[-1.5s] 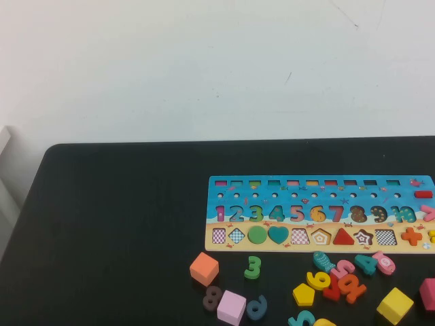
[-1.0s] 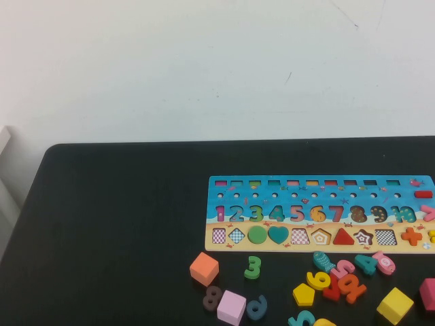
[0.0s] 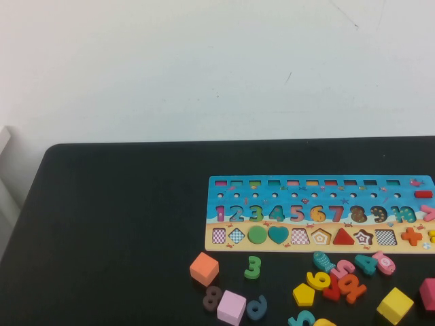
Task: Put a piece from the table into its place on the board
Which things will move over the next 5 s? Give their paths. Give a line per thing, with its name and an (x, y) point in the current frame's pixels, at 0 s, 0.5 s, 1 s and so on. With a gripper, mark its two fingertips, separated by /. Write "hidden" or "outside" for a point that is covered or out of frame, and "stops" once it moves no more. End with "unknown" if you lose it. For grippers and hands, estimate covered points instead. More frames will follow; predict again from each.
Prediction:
robot's left gripper: outside outside outside outside (129, 239)/(129, 239) (248, 238)/(248, 240) (301, 243)/(304, 280) (298, 280)/(303, 313) (301, 282)/(307, 314) (307, 279)/(314, 311) (299, 292)/(308, 322)

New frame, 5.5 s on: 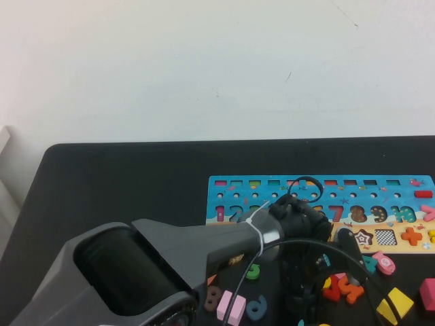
robot's left gripper: (301, 296)/(307, 316) (312, 267)/(317, 286) (311, 264)/(316, 283) (308, 257)/(313, 276) (305, 231)/(312, 248) (309, 216)/(318, 231) (315, 225)/(324, 240) (322, 223)/(331, 238) (319, 234)/(328, 248) (319, 233)/(328, 248) (320, 232)/(332, 251)

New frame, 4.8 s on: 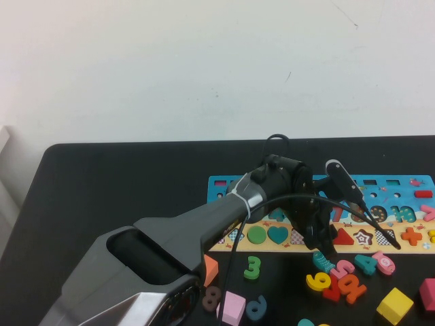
robot's left gripper: (321, 234)/(331, 249) (316, 231)/(329, 252) (315, 223)/(327, 244) (333, 211)/(341, 221) (331, 227)/(339, 235) (330, 230)/(337, 239) (336, 183)/(337, 183) (285, 175)/(285, 175) (192, 212)/(192, 212) (69, 254)/(69, 254) outside

